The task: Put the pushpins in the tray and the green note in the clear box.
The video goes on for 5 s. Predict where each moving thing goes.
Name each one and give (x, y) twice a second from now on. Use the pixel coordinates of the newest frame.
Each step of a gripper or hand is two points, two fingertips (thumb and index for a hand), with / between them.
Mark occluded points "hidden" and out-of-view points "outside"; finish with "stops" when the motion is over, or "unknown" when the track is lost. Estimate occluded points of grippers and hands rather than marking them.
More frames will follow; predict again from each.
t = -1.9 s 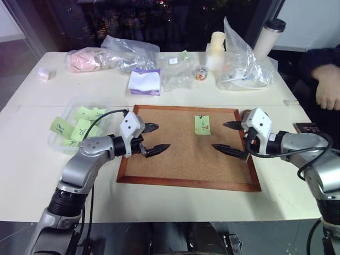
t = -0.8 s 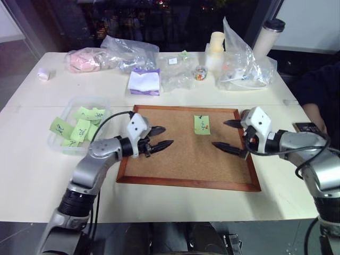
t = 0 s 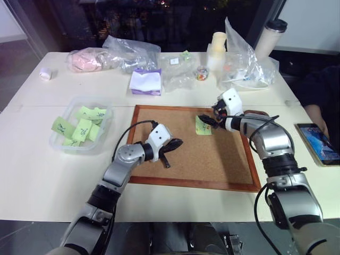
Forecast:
blue pushpin: hidden (200, 117) (199, 117) (215, 104) hidden hidden hidden hidden hidden (256, 118) hidden
right gripper: (211, 107)/(198, 116) (203, 114)/(198, 118) (199, 116)/(198, 117) (215, 102)/(213, 103) (251, 111)/(250, 112) (257, 111)/(249, 114) (258, 110)/(241, 114) (239, 112)/(223, 119) (221, 120)/(210, 126) (206, 128)/(204, 129) (227, 123)/(225, 124)

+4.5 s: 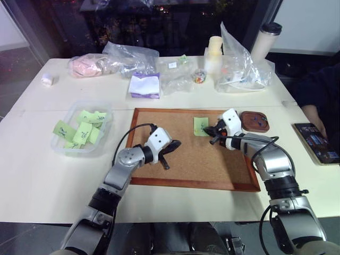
blue pushpin: (256, 118) hidden hidden hidden hidden hidden hidden (268, 121) stops
red pushpin: (205, 129) hidden hidden hidden hidden hidden hidden (267, 129) stops
smartphone: (317, 143) (317, 144) (318, 144) (319, 144) (318, 144) (318, 144) (319, 145) (322, 147) (323, 148) (327, 150) hidden
right gripper: (205, 128)/(203, 130) (225, 123)/(224, 125) (246, 118)/(245, 120) (258, 115)/(256, 117) (255, 115)/(248, 119) (248, 113)/(238, 117) (225, 114)/(219, 117) (202, 124)/(198, 127) (202, 126)/(194, 132) (200, 129)/(197, 131) (198, 125)/(197, 126)
human hand: outside outside outside outside outside outside outside outside (324, 165)/(317, 173) (335, 166)/(328, 172) outside

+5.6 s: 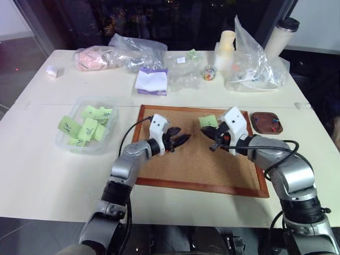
green note: (209, 125) (207, 123) (205, 123) (205, 123) (199, 133) (194, 146) (191, 147) (191, 146) (192, 144) stops
yellow pushpin: (202, 130) (199, 129) (197, 129) (198, 128) (222, 110) hidden hidden hidden hidden hidden (268, 117)
left gripper: (181, 129)/(190, 135) (193, 116)/(198, 118) (201, 115)/(204, 116) (201, 118)/(203, 120) (197, 127)/(199, 128) (192, 139)/(194, 140) (189, 140)/(191, 141) (185, 137)/(191, 140) (179, 132)/(191, 137) (176, 127)/(192, 134) (179, 130)/(194, 138)
right gripper: (202, 128)/(201, 130) (199, 128)/(198, 129) (197, 127)/(196, 129) (198, 126)/(196, 128) (223, 108)/(220, 110) (263, 110)/(262, 113) (257, 113)/(255, 116) (251, 112)/(242, 116) (240, 110)/(225, 117) (229, 111)/(210, 121) (216, 128)/(199, 143)
human hand: outside (329, 161)/(324, 167) outside outside (287, 229)/(281, 234) (287, 227)/(282, 232) (287, 226)/(280, 229) (287, 225)/(280, 228) (287, 226)/(280, 229) stops

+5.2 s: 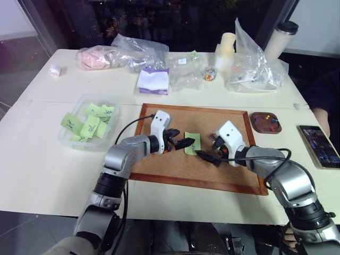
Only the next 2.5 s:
green note: (193, 144) (194, 144) (195, 145) (169, 135) (119, 118) (95, 113)
left gripper: (180, 131)/(195, 140) (188, 139)/(193, 142) (191, 143)/(192, 144) (163, 133)/(165, 135) (114, 118)/(116, 119) (94, 104)/(105, 110)
right gripper: (211, 135)/(195, 151) (209, 135)/(195, 152) (224, 120)/(207, 137) (227, 121)/(211, 139) (218, 124)/(205, 144) (218, 125)/(205, 144)
human hand: (290, 226)/(283, 231) (290, 226)/(283, 231) (290, 228)/(282, 231) (288, 226)/(279, 230) (287, 226)/(279, 229) (294, 226)/(287, 243)

